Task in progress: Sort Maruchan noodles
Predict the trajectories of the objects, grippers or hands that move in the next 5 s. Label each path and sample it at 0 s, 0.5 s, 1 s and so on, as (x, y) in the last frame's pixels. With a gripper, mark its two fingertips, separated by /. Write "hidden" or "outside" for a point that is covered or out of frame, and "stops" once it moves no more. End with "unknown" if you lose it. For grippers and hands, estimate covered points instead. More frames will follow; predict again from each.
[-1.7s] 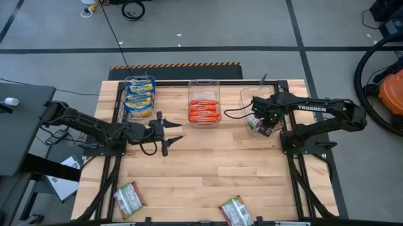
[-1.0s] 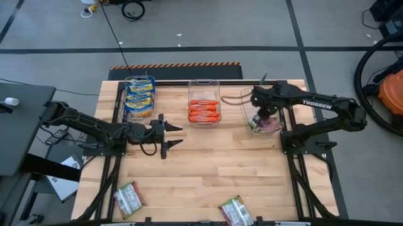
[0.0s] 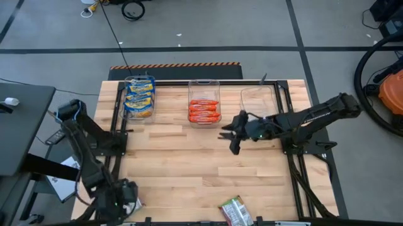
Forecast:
green and pink noodle packet: (129, 200) (138, 193) (154, 183) (163, 176) (170, 171) (178, 162) (184, 152) (191, 145) (198, 136) (205, 123) (212, 111)
robot's left gripper: (129, 207)/(128, 217) (128, 196)/(123, 205) (157, 175)/(155, 185) (158, 181)/(153, 187) (165, 179)/(164, 180) (181, 161)/(181, 162) (176, 153)/(176, 154) (185, 147)/(185, 148) (190, 133)/(190, 134) (201, 120)/(201, 122) (194, 110)/(195, 118)
robot's right gripper: (220, 133)/(222, 128) (214, 146)/(216, 141) (216, 152)/(217, 147) (216, 164)/(216, 158) (217, 169)/(217, 162) (214, 170)/(214, 156) (209, 156)/(206, 139) (205, 154)/(200, 136) (207, 146)/(203, 127) (203, 128)/(203, 114) (208, 117)/(209, 111)

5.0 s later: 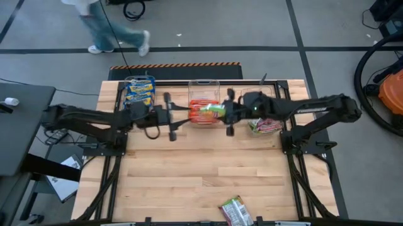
green and pink noodle packet: (212, 111) (241, 110) (259, 110) (259, 111) stops
green and pink noodle packet: (236, 213) (236, 213) (236, 213) (236, 213) (236, 213) (236, 213) (236, 213) (236, 213) (236, 213) (236, 213) (232, 201)
robot's left gripper: (194, 110)/(195, 118) (175, 127)/(174, 139) (175, 131)/(173, 143) (171, 126)/(170, 138) (169, 125)/(169, 137) (168, 124)/(168, 136) (166, 121)/(166, 131) (182, 137)/(181, 146) (185, 170)/(182, 178) (188, 177)/(185, 186) (188, 179)/(185, 187)
robot's right gripper: (208, 117)/(209, 111) (250, 102)/(251, 97) (262, 112)/(262, 107) (263, 115)/(264, 109) (262, 112)/(262, 105) (264, 112)/(264, 110) (267, 114)/(265, 109) (264, 120)/(263, 114) (261, 145)/(262, 139) (238, 209)/(237, 204) (247, 206)/(246, 202)

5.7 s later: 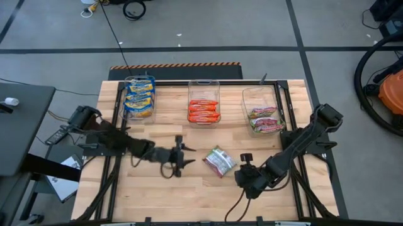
green and pink noodle packet: (220, 161) (220, 161) (220, 156) (221, 156) (220, 156) (220, 155) (228, 136) (255, 105) (261, 103) (264, 102) (264, 101)
robot's left gripper: (196, 153)/(196, 161) (204, 156)/(201, 164) (201, 164)/(198, 173) (211, 143)/(211, 151) (210, 145)/(211, 153) (210, 145)/(210, 153) (193, 141)/(193, 150) (188, 152)/(186, 162) (182, 157)/(178, 167) (177, 137)/(175, 148) (176, 135)/(175, 146)
robot's right gripper: (237, 179)/(237, 174) (235, 164)/(234, 158) (232, 159)/(229, 151) (236, 167)/(231, 156) (229, 161)/(224, 153) (221, 157)/(218, 151) (230, 140)/(229, 137) (259, 97)/(259, 94) (257, 104)/(257, 102) (261, 104)/(263, 102) (263, 98)/(266, 94)

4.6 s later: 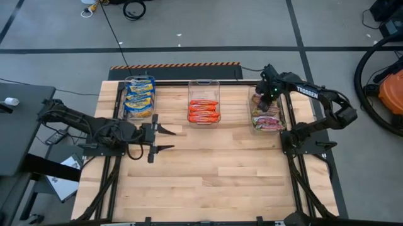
green and pink noodle packet: (265, 112) (265, 112) (265, 112) (265, 112) (265, 112) (265, 111) (264, 108) (263, 102) (262, 100) stops
green and pink noodle packet: (264, 102) (264, 101) (264, 102) (264, 104) (264, 105) (264, 104) (264, 100) (263, 95) stops
clear plastic container: (266, 110) (266, 110) (266, 110) (266, 110) (266, 110) (266, 110) (265, 107) (264, 102) stops
green and pink noodle packet: (266, 121) (266, 121) (266, 121) (266, 121) (266, 121) (266, 120) (266, 119) hidden hidden (263, 108) (263, 108)
green and pink noodle packet: (269, 127) (269, 127) (269, 127) (269, 127) (269, 127) hidden hidden hidden hidden (264, 114) (264, 114)
robot's left gripper: (176, 135)/(175, 146) (176, 135)/(175, 146) (176, 135)/(175, 146) (172, 128)/(171, 139) (168, 126)/(167, 137) (158, 123)/(157, 134) (157, 123)/(156, 134) (157, 126)/(156, 136) (158, 126)/(158, 134) (165, 125)/(165, 125) (160, 125)/(160, 125)
robot's right gripper: (262, 102)/(264, 100) (264, 97)/(267, 93) (266, 102)/(267, 101) (265, 105)/(266, 101) (261, 97)/(265, 93) (263, 137)/(267, 135) (265, 134)/(271, 132) (268, 120)/(273, 118) (261, 122)/(266, 120) (226, 138)/(225, 134) (235, 137)/(235, 136)

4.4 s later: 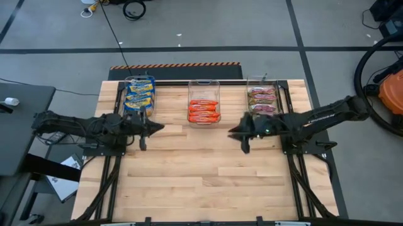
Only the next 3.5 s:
robot's left gripper: (165, 127)/(165, 128) (160, 123)/(160, 123) (157, 126)/(157, 126) (157, 131)/(157, 132) (150, 132)/(150, 133) (156, 136)/(155, 137) stops
robot's right gripper: (229, 135)/(230, 130) (234, 138)/(234, 137) (243, 134)/(243, 133) (245, 133)/(245, 132) (253, 132)/(253, 131) stops

